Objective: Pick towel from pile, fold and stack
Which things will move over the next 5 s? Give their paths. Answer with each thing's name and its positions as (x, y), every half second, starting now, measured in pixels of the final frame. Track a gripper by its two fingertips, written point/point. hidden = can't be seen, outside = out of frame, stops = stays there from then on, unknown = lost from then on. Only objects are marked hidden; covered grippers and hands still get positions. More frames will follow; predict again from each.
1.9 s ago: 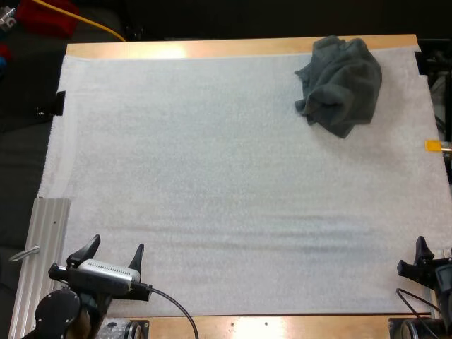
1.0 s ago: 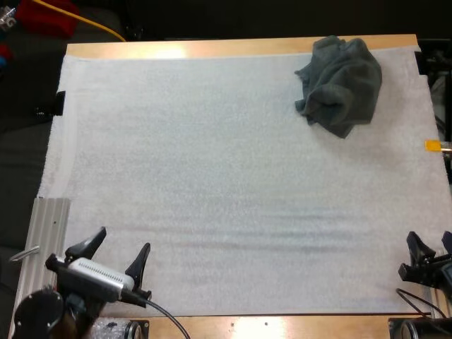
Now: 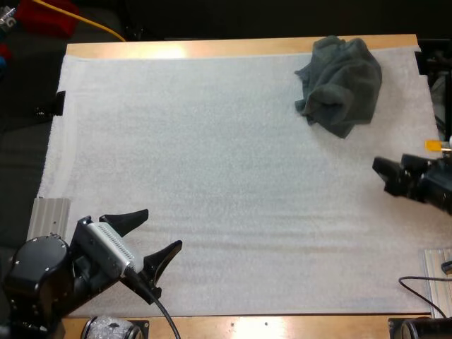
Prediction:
dark gray towel: (342, 85) (342, 85) (342, 85) (342, 85) (342, 85) (342, 86) (343, 84) (312, 106) (273, 133) (234, 160) (238, 215)
robot's right gripper: (378, 165)/(408, 152) (365, 127)/(393, 121) (339, 108)/(367, 97) (338, 110)/(362, 92) (336, 107)/(358, 90) (348, 98)/(355, 94) (358, 85)/(360, 84) (366, 65)/(368, 63) (310, 72)/(312, 70) (242, 126)/(244, 124) (240, 187)/(240, 185)

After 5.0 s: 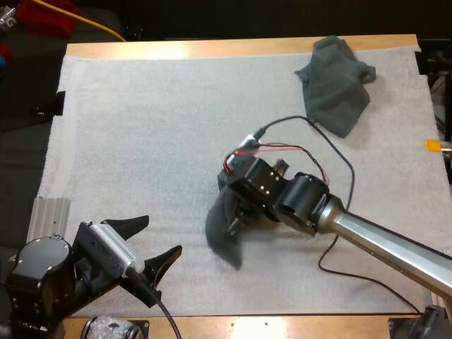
dark gray towel: (238, 215) (251, 221) (274, 220) (275, 220) (275, 220) (275, 220) (275, 220) (275, 220) (275, 219) (273, 214) (251, 191)
robot's left gripper: (150, 225)/(179, 248) (150, 237)/(178, 259) (149, 246)/(178, 266) (149, 246)/(178, 266) (149, 246)/(178, 266) (149, 246)/(178, 266) (149, 246)/(178, 266) (149, 246)/(178, 266) (149, 246)/(178, 266) (149, 246)/(178, 266) (149, 235)/(178, 258)
robot's right gripper: (240, 187)/(240, 185) (290, 212)/(290, 210) (321, 205)/(332, 190) (302, 216)/(333, 190) (280, 258)/(312, 237) (258, 264)/(290, 260) (252, 261)/(283, 260) (272, 255)/(276, 255) (277, 254)/(278, 253) (270, 221)/(271, 220) (251, 151)/(252, 150)

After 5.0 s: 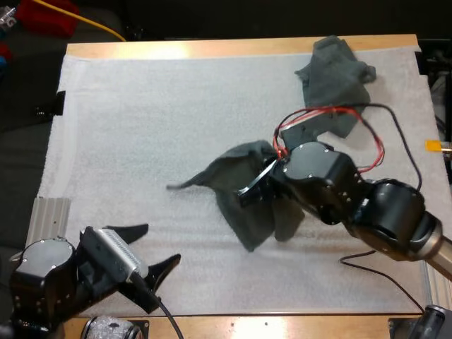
dark gray towel: (251, 191) (220, 146) (237, 189) (239, 189) (240, 189) (240, 189) (240, 189) (240, 189) (241, 189) (244, 186) (253, 179)
robot's left gripper: (149, 235)/(178, 258) (132, 221)/(165, 243) (145, 234)/(175, 256) (179, 228)/(204, 250) (214, 222)/(242, 237) (217, 224)/(244, 239) (220, 221)/(245, 235) (223, 222)/(241, 232) (227, 226)/(231, 229) (227, 213)/(229, 214) (209, 179)/(211, 181)
robot's right gripper: (251, 151)/(252, 150) (227, 101)/(228, 100) (304, 187)/(305, 186) (318, 184)/(319, 183) (320, 187)/(321, 186) (320, 187)/(320, 186) (320, 187)/(320, 186) (320, 187)/(320, 186) (320, 187)/(320, 186) (319, 187)/(319, 187) (320, 159)/(321, 158)

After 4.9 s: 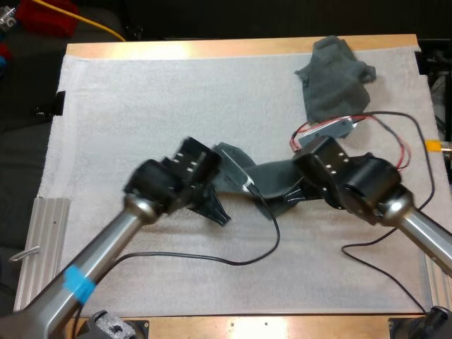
dark gray towel: (253, 179) (255, 177) (249, 203) (242, 238) (240, 249) (240, 246) (245, 231) (250, 216) (252, 208) (252, 202) (252, 200)
robot's left gripper: (214, 190)/(216, 192) (199, 174)/(201, 176) (184, 205)/(186, 207) (204, 241)/(206, 243) (202, 248)/(204, 250) (199, 245)/(201, 247) (203, 204)/(206, 205) (202, 165)/(204, 166) (211, 154)/(213, 154) (208, 152)/(209, 151) (203, 148)/(219, 135)
robot's right gripper: (319, 165)/(320, 164) (319, 154)/(320, 153) (319, 180)/(320, 179) (290, 218)/(291, 217) (285, 231)/(286, 230) (304, 231)/(305, 230) (298, 188)/(299, 187) (297, 161)/(298, 161) (294, 148)/(295, 148) (292, 143)/(292, 143) (281, 128)/(297, 134)

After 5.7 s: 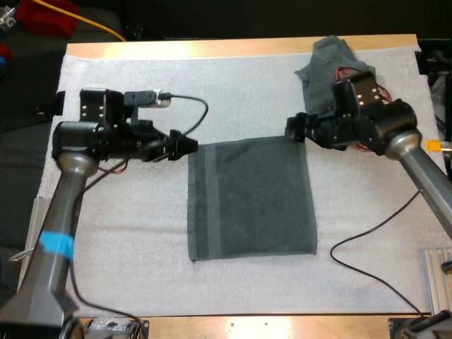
robot's left gripper: (178, 143)/(201, 139) (164, 176)/(195, 182) (150, 209)/(184, 217) (147, 250)/(179, 254) (157, 250)/(187, 252) (160, 251)/(189, 253) (160, 251)/(189, 253) (160, 249)/(190, 252) (160, 249)/(190, 251) (174, 234)/(202, 234) (179, 249)/(207, 245)
robot's right gripper: (290, 131)/(320, 127) (314, 158)/(346, 148) (336, 201)/(369, 190) (339, 244)/(369, 235) (320, 244)/(346, 242) (310, 242)/(334, 243) (303, 241)/(327, 244) (294, 239)/(316, 243) (302, 240)/(316, 243) (310, 241)/(311, 241) (310, 241)/(311, 241)

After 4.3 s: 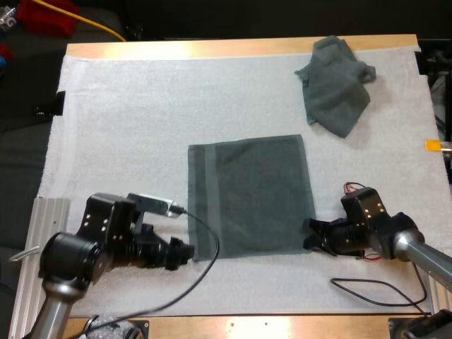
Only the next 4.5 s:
dark gray towel: (251, 198) (251, 198) (251, 198) (251, 198) (251, 198) (251, 198) (251, 205) (251, 223) (249, 212) (250, 202)
robot's left gripper: (166, 244)/(195, 246) (178, 240)/(206, 237) (186, 253)/(212, 247) (197, 256)/(221, 247) (201, 256)/(220, 249) (206, 253)/(206, 253) (197, 258)/(198, 258) (202, 281)/(202, 281) (211, 252)/(211, 252) (211, 220)/(211, 219)
robot's right gripper: (310, 241)/(311, 241) (310, 241)/(311, 241) (310, 241)/(311, 241) (310, 241)/(311, 241) (309, 241)/(310, 241) (307, 240)/(308, 240) (312, 240)/(313, 239) (317, 252)/(319, 251) (311, 227)/(312, 227) (299, 199)/(300, 199)

